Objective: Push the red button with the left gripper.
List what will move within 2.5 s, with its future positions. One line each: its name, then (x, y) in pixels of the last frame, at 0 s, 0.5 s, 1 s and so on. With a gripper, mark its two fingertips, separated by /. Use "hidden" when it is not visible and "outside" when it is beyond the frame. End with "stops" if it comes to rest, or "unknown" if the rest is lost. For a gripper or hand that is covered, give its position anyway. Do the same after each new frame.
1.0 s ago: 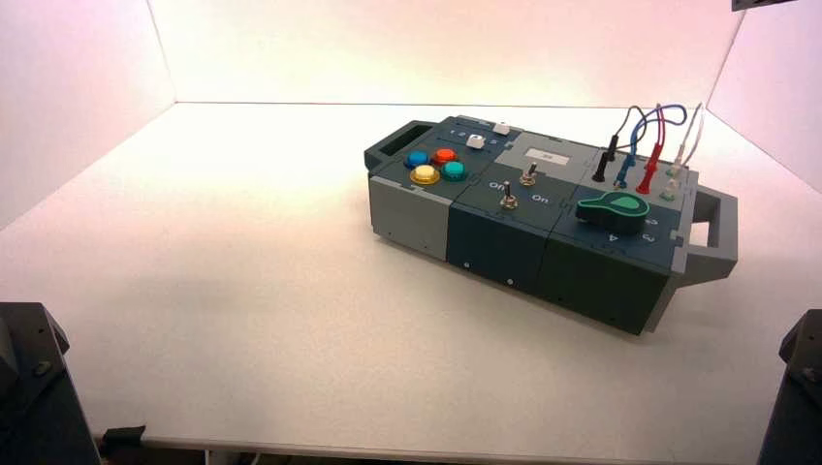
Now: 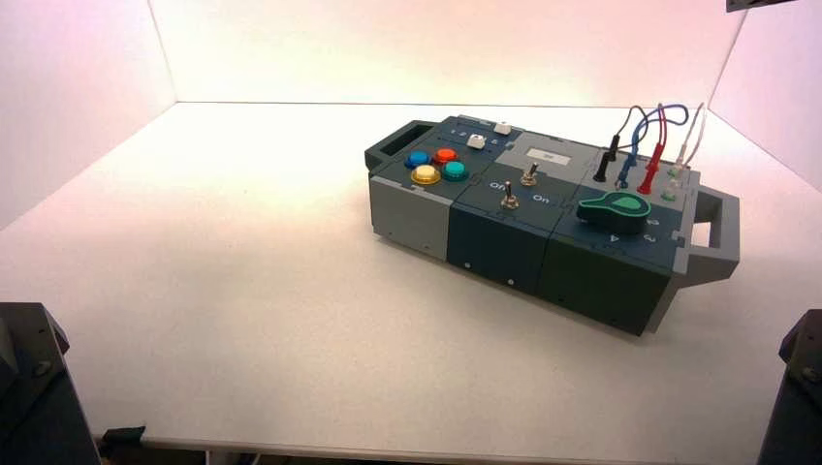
robot's left gripper: outside (359, 45)/(359, 45) (430, 106)/(430, 106) (437, 126)/(437, 126) (442, 141)/(443, 141) (442, 146)/(442, 146)
robot's right gripper: outside (741, 8)/(741, 8) (735, 20)/(735, 20) stops

